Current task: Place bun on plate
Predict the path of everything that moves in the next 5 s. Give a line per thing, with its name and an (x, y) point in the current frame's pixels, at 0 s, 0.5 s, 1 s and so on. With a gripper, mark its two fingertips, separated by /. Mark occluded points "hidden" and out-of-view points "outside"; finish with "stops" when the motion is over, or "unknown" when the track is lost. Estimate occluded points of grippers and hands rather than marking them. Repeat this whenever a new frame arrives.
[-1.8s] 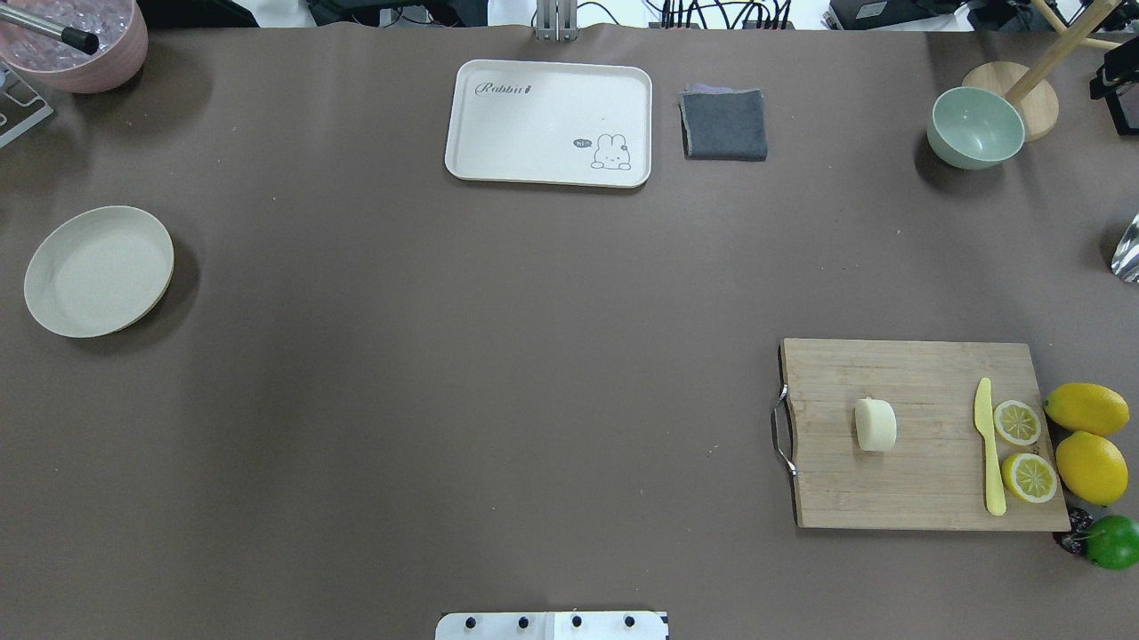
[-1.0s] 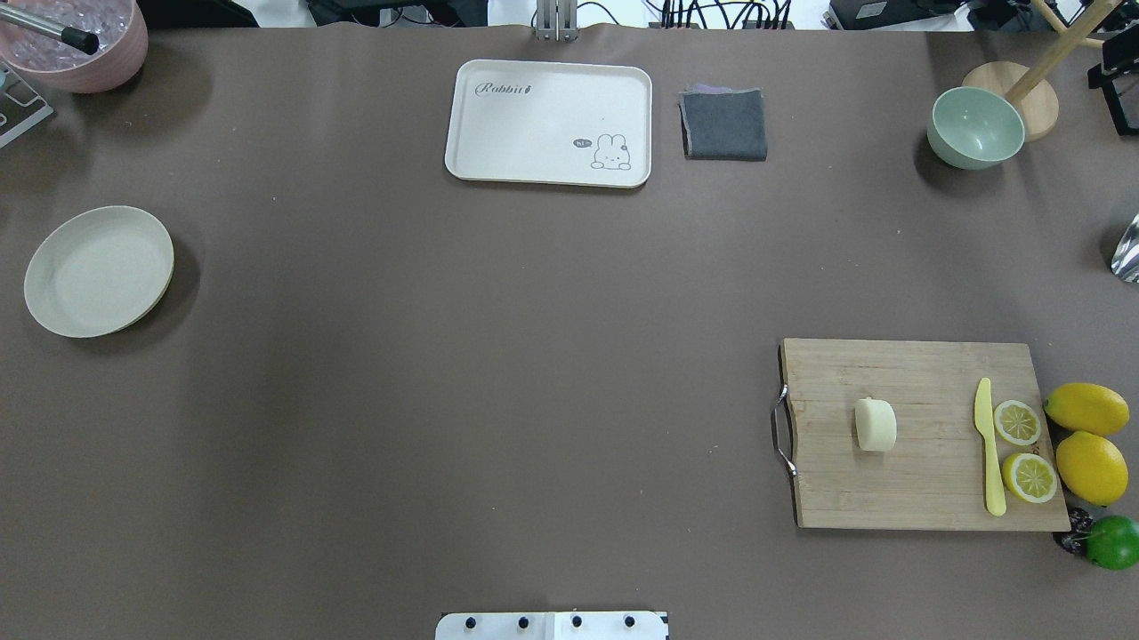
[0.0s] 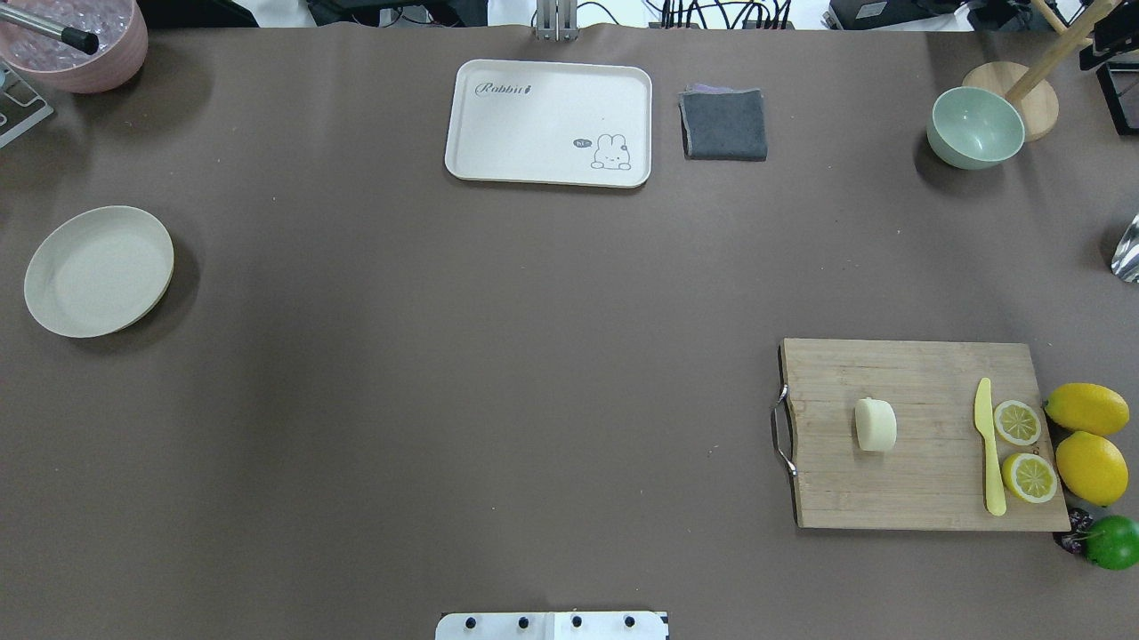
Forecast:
round cream plate: (100, 272) (100, 272) (100, 272) (100, 272) (100, 272) (100, 272) (100, 272) (100, 272) (118, 255) (164, 202) (251, 152)
robot's left gripper: outside outside outside/(15, 152) outside/(42, 189) (2, 206)/(56, 215) (12, 226)/(62, 235) (23, 238)/(66, 246) (36, 245)/(64, 250) (61, 241)/(65, 242) (89, 187)/(92, 187) (172, 135)/(175, 135)
robot's right gripper: (1087, 62)/outside (1085, 59)/outside (1077, 53)/outside (1059, 49)/(1137, 49) (1057, 41)/(1136, 40) (1054, 38)/(1134, 36) (1051, 33)/(1131, 30) (1046, 25)/(1127, 22) (1046, 8)/(1128, 3) (1034, 0)/outside outside

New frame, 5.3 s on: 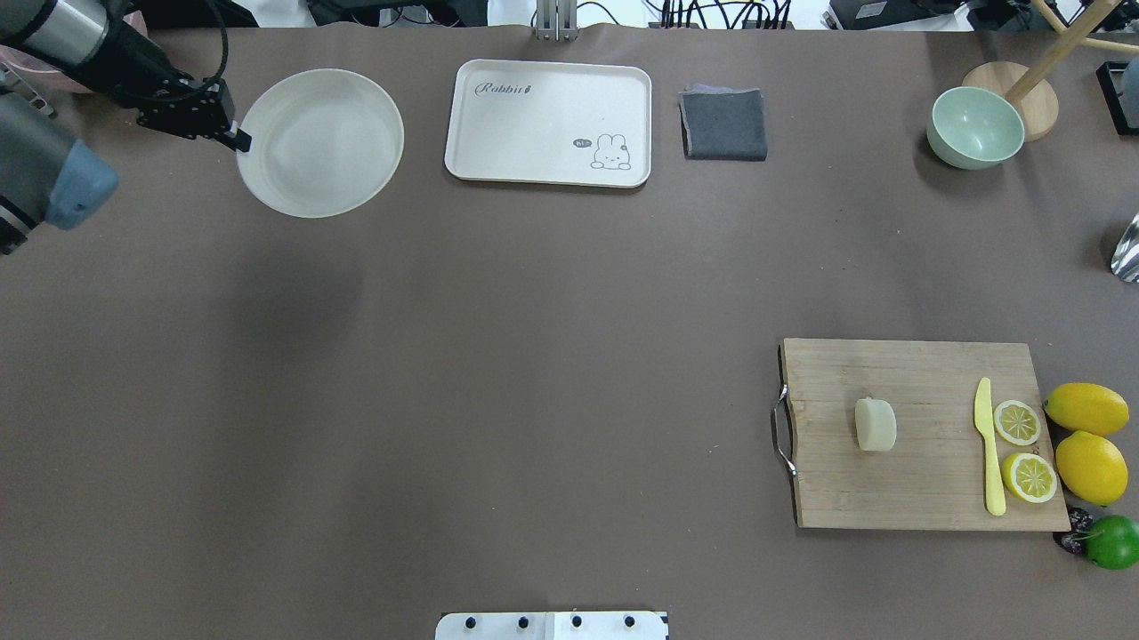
round cream plate: (320, 142) (471, 226) (545, 289) (570, 328) (561, 322) stops
robot's left gripper: (251, 149)/(253, 149) (402, 225)/(405, 225) (489, 314)/(492, 314) (495, 328)/(498, 328) (463, 291)/(490, 290) (368, 193)/(424, 183) (222, 92)/(281, 90) (147, 51)/(207, 56) (143, 54)/(203, 63) (159, 54)/(220, 64) (164, 54)/(226, 66)
robot's right gripper: outside (1018, 10)/(1100, 4) (1026, 36)/(1106, 32) (1019, 71)/(1093, 71) (1009, 84)/(1082, 83) (965, 107)/(1034, 102) (915, 180)/(980, 172) (905, 290)/(970, 283) (866, 360)/(933, 356) (852, 393)/(918, 389) (843, 414)/(907, 409)

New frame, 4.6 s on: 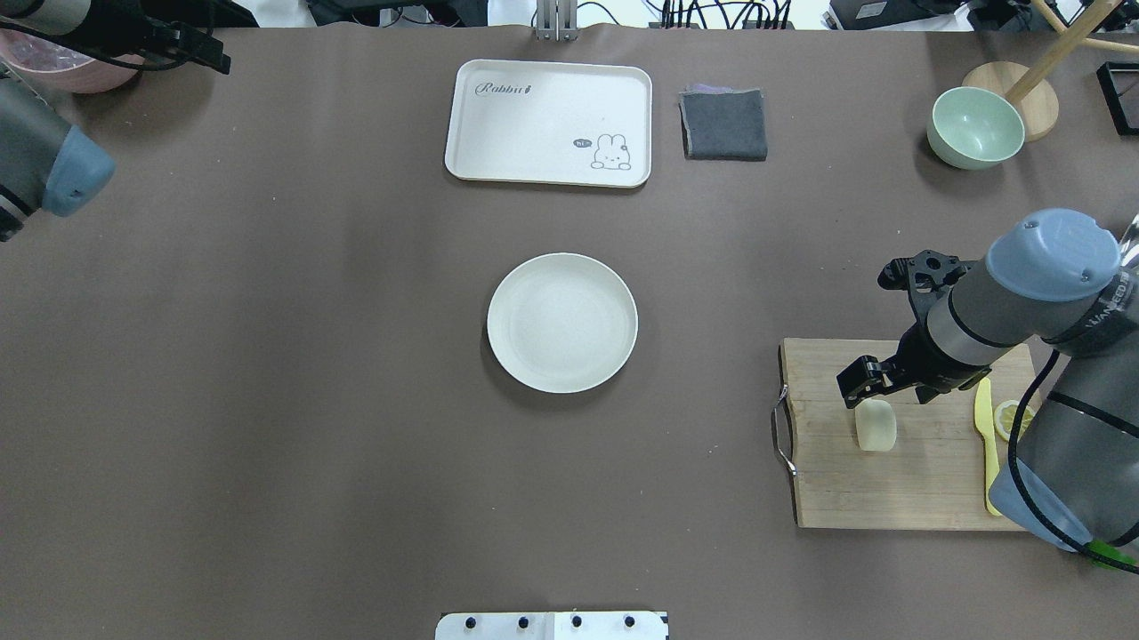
white steamed bun: (876, 425) (876, 425) (874, 424) (817, 361) (743, 282) (649, 235) (597, 259) (576, 278) (569, 284) stops
robot's left gripper: (161, 54)/(223, 65) (162, 53)/(224, 65) (164, 55)/(227, 68) (163, 52)/(226, 64) (147, 48)/(211, 60) (142, 47)/(206, 59) (141, 48)/(206, 59) (139, 49)/(203, 61) (135, 50)/(200, 61) (125, 37)/(191, 47) (33, 1)/(103, 2)
robot's right gripper: (849, 399)/(916, 395) (843, 416)/(906, 411) (858, 424)/(879, 422) (846, 387)/(856, 386) (736, 277)/(743, 276) (642, 226)/(649, 225) (589, 255)/(596, 253) (565, 279)/(572, 276) (541, 284)/(583, 269) (542, 251)/(606, 230) (667, 118)/(730, 96)

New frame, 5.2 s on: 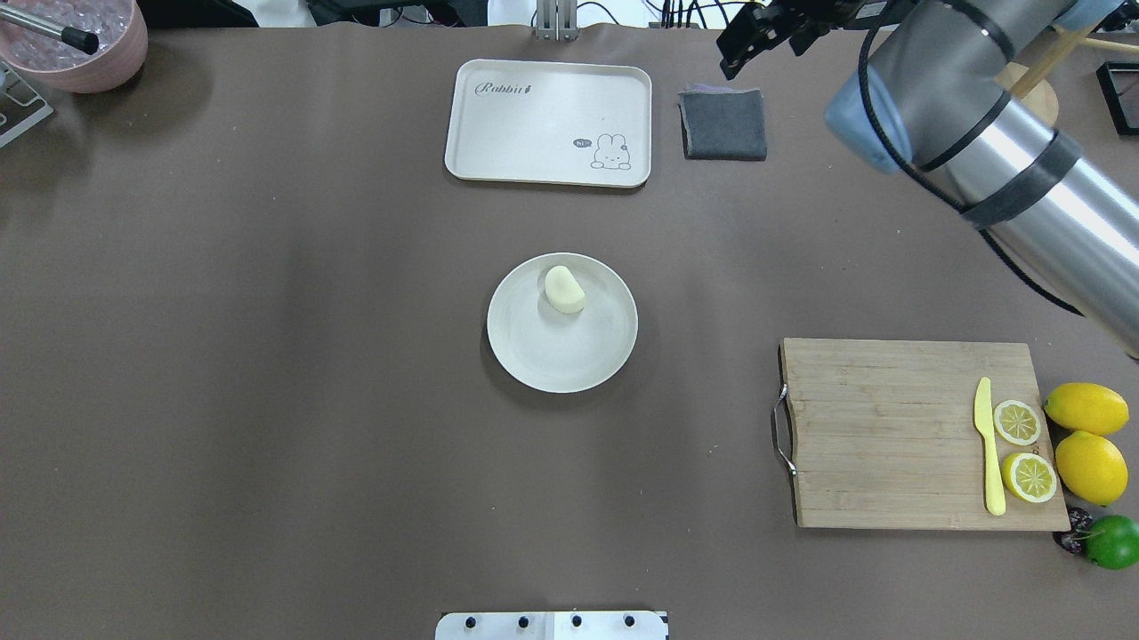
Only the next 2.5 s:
robot's right gripper: (722, 77)/(786, 54) outside (1065, 19)/(1137, 3) (1130, 25)/outside (1135, 34)/outside outside

